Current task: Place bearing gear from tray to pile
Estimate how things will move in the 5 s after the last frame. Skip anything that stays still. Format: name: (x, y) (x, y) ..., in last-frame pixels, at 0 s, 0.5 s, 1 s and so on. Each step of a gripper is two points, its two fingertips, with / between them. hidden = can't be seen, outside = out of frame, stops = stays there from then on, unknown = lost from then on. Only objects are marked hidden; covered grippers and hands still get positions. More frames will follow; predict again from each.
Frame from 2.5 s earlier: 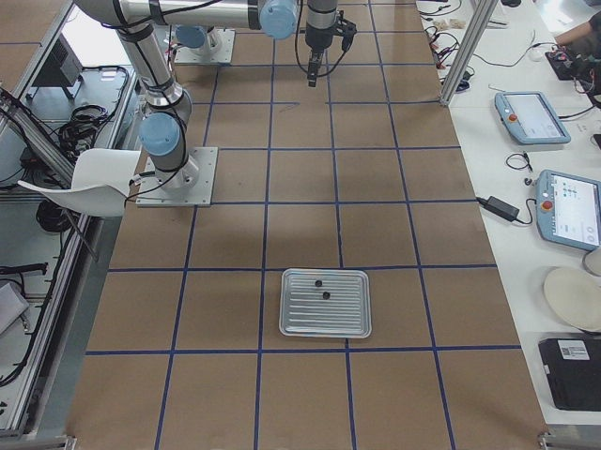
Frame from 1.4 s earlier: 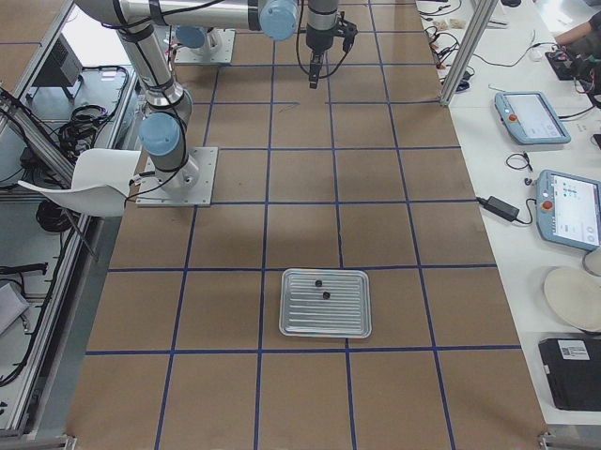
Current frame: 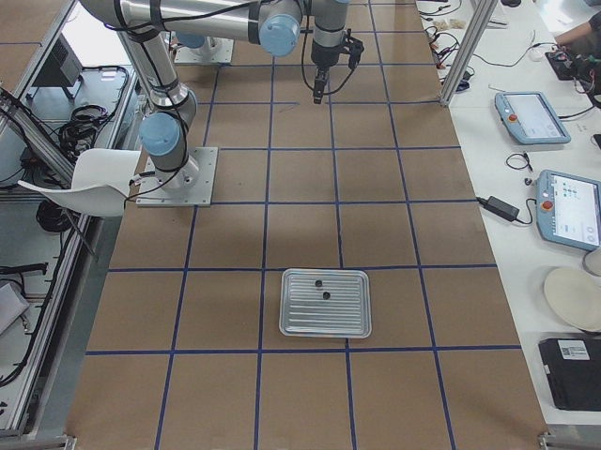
small black bearing gear: (318, 283) (318, 283) (318, 283) (318, 283) (318, 283) (318, 283) (318, 283) (318, 283) (318, 283) (321, 274) (328, 258)
robot's right gripper: (320, 79)/(316, 99) (326, 120)/(325, 144) (329, 180)/(334, 206) (328, 226)/(340, 252) (325, 254)/(339, 278) (325, 266)/(336, 283) (321, 273)/(330, 286) (318, 274)/(327, 287) (315, 276)/(324, 289) (315, 278)/(321, 289) (313, 284)/(317, 290)

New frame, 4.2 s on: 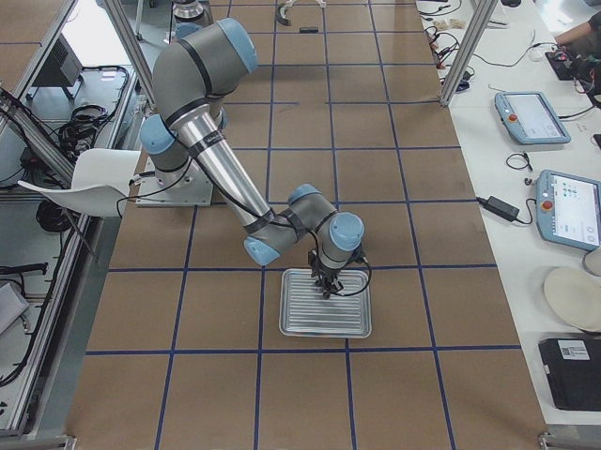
small black bearing gear: (318, 283) (324, 266) (331, 250) (333, 207) (333, 143) (324, 109) (309, 95) (307, 96) hidden hidden hidden
robot's right gripper: (315, 277)/(323, 289) (314, 283)/(318, 289) (317, 277)/(322, 283) (337, 209)/(339, 216) (340, 138)/(340, 144) (325, 100)/(324, 104) (311, 92)/(310, 96) (305, 92)/(304, 96) (319, 84)/(314, 99) (334, 103)/(330, 122) (330, 151)/(332, 174)

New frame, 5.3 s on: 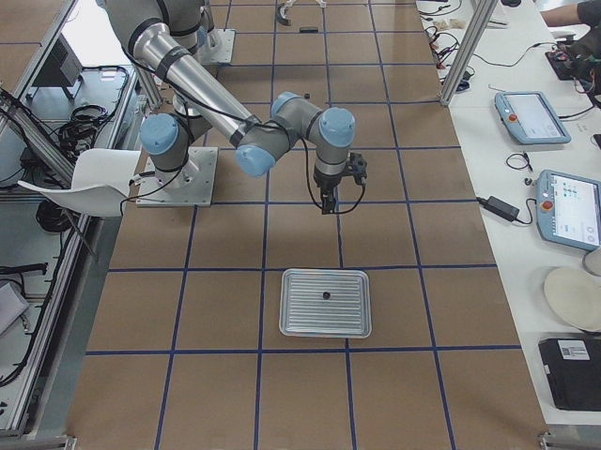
small black bearing gear: (326, 295) (326, 295) (326, 295) (326, 295) (326, 295) (326, 295) (326, 289) (327, 277) (328, 261) (329, 183) (329, 116)
robot's left gripper: outside outside/(322, 1) (312, 25)/(315, 38) (308, 66)/(310, 80) (303, 83)/(305, 97) (303, 86)/(305, 100) (303, 88)/(304, 102) (303, 94)/(304, 100) (306, 90)/(307, 94) (316, 62)/(316, 66) (312, 30)/(312, 34)
robot's right gripper: (322, 183)/(326, 208) (319, 233)/(325, 259) (332, 269)/(343, 296) (332, 279)/(342, 302) (327, 284)/(335, 304) (323, 287)/(329, 305) (323, 290)/(327, 301) (324, 291)/(326, 298) (325, 248)/(327, 255) (327, 175)/(326, 181) (331, 114)/(329, 120)

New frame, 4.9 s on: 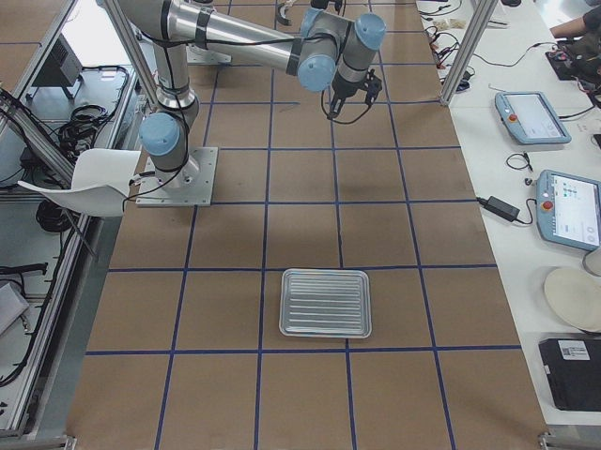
small black bearing gear: (330, 117) (324, 107) (319, 97) (314, 87) (313, 91) (311, 94) (311, 96) (311, 96) (311, 96) hidden hidden
robot's left gripper: (313, 34)/(313, 38) (307, 16)/(306, 19) (305, 13)/(305, 16) (307, 7)/(306, 18) (311, 10)/(312, 22) (315, 21)/(318, 33) (317, 33)/(320, 46) (313, 59)/(316, 72) (309, 79)/(310, 93) (308, 85)/(309, 99) (307, 88)/(308, 101)
robot's right gripper: (331, 122)/(329, 128) (328, 87)/(326, 91) (323, 81)/(321, 85) (317, 83)/(315, 87) (311, 88)/(309, 92) (317, 85)/(310, 96) (328, 83)/(322, 100) (330, 84)/(330, 103) (326, 66)/(327, 85) (323, 62)/(325, 82) (319, 70)/(320, 89)

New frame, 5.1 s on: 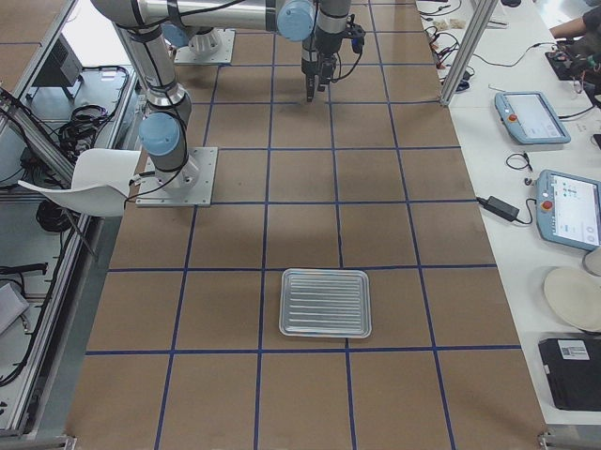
robot's left gripper: (307, 90)/(308, 101) (308, 93)/(308, 97) (315, 75)/(315, 78) (315, 40)/(315, 43) (308, 18)/(308, 21) (306, 8)/(305, 11) (304, 11)/(303, 14) (305, 1)/(303, 11) outside outside outside

